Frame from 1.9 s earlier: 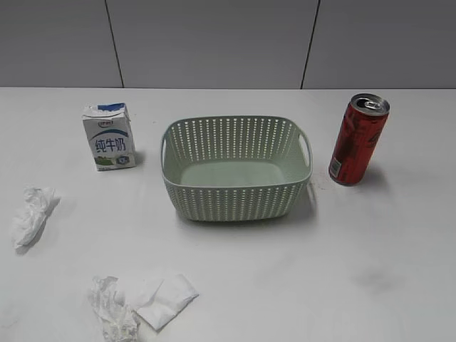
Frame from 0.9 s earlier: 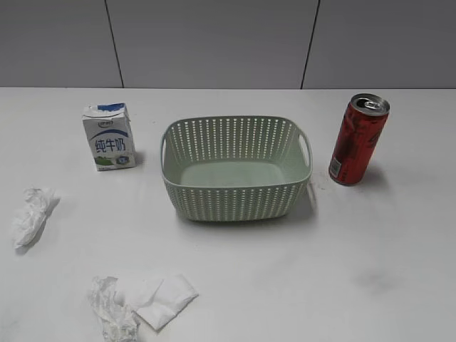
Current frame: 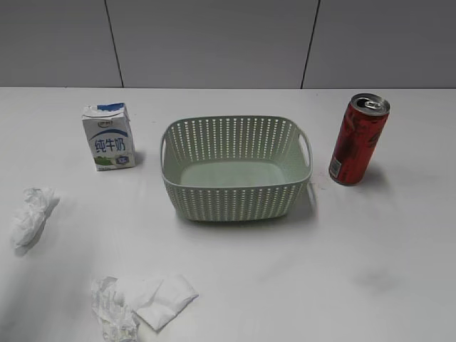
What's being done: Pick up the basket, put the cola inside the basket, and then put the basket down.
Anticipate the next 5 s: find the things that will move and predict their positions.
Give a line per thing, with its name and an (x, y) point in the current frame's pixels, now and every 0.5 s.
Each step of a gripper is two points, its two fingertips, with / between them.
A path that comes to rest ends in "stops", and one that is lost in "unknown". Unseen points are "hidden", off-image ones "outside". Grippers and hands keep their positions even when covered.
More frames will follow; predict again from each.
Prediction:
green perforated plastic basket: (237, 168) (237, 168) (237, 168) (235, 169) (228, 160) (215, 161) (209, 167) (208, 170) (208, 169) (208, 169) (207, 174)
robot's left gripper: outside (86, 110)/(124, 110) (140, 145)/(174, 143) (153, 169)/(175, 169) (163, 171)/(163, 171) (145, 149)/(145, 149) (136, 175)/(136, 175) (137, 173)/(137, 173) (138, 172)/(138, 172) (138, 172)/(139, 172) (135, 175)/(135, 175)
robot's right gripper: outside outside outside outside outside outside outside (419, 13)/outside (358, 109)/(392, 106) (382, 62)/(419, 55) outside

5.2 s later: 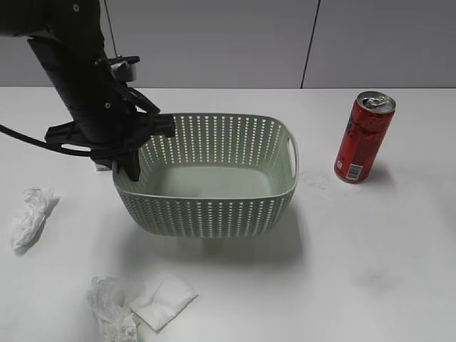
green perforated plastic basket: (206, 175) (205, 177) (205, 180) (207, 181) (209, 179) (210, 176) (211, 172) (212, 168) (212, 166) stops
robot's left gripper: (135, 176)/(135, 176) (134, 178)/(134, 178) (132, 181)/(132, 181) (135, 184)/(135, 184) (136, 183)/(136, 183) (139, 179)/(139, 179) (141, 176)/(141, 176) (141, 174)/(141, 174) (143, 169)/(143, 169) stops
robot's right gripper: outside outside outside outside outside outside (441, 1)/outside (366, 66)/(410, 56) (355, 105)/(396, 96) (349, 126)/(387, 117) (356, 126)/(387, 119)

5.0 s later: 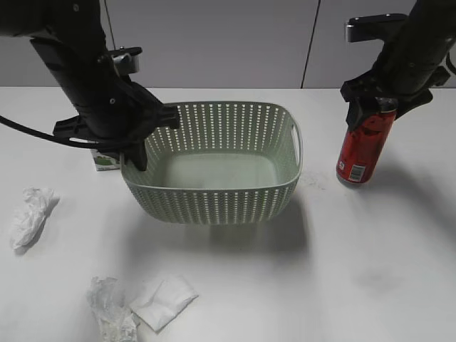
green perforated plastic basket: (212, 162) (210, 162) (208, 165) (206, 167) (208, 175) (209, 180) (209, 181) (206, 185) (206, 183) (211, 179) (237, 168)
red cola can: (367, 137) (400, 88) (422, 71) (309, 86) (252, 132) (248, 152) (248, 153) (245, 157) (246, 155) (249, 151) (269, 140)
robot's left gripper: (142, 166)/(142, 166) (141, 166)/(141, 166) (138, 167)/(138, 167) (136, 167)/(136, 167) (142, 175)/(142, 175) (139, 177)/(139, 177) (139, 177)/(139, 177) (136, 182)/(136, 182) (137, 180)/(137, 180) (139, 178)/(139, 178) (169, 165)/(169, 165)
robot's right gripper: (356, 126)/(387, 119) (391, 69)/(428, 60) (427, 35)/outside (299, 42)/(335, 27) (234, 130)/(261, 110) (231, 147)/(263, 121) (241, 38)/(282, 20) (428, 34)/outside outside outside outside

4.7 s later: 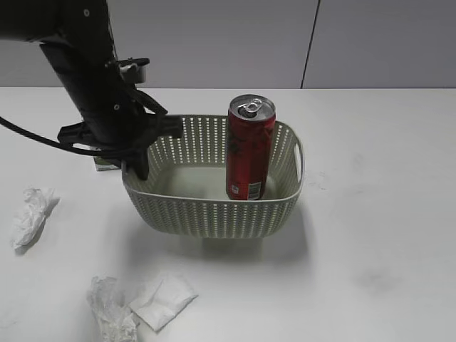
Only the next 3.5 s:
green perforated plastic basket: (213, 176) (251, 163) (259, 163) (259, 165) stops
red cola can: (251, 148) (280, 136) (286, 137) (286, 141) (286, 145) stops
robot's left gripper: (144, 175)/(144, 175) (187, 162)/(187, 162) (179, 169)/(211, 165) (107, 127)/(153, 122) outside outside outside outside

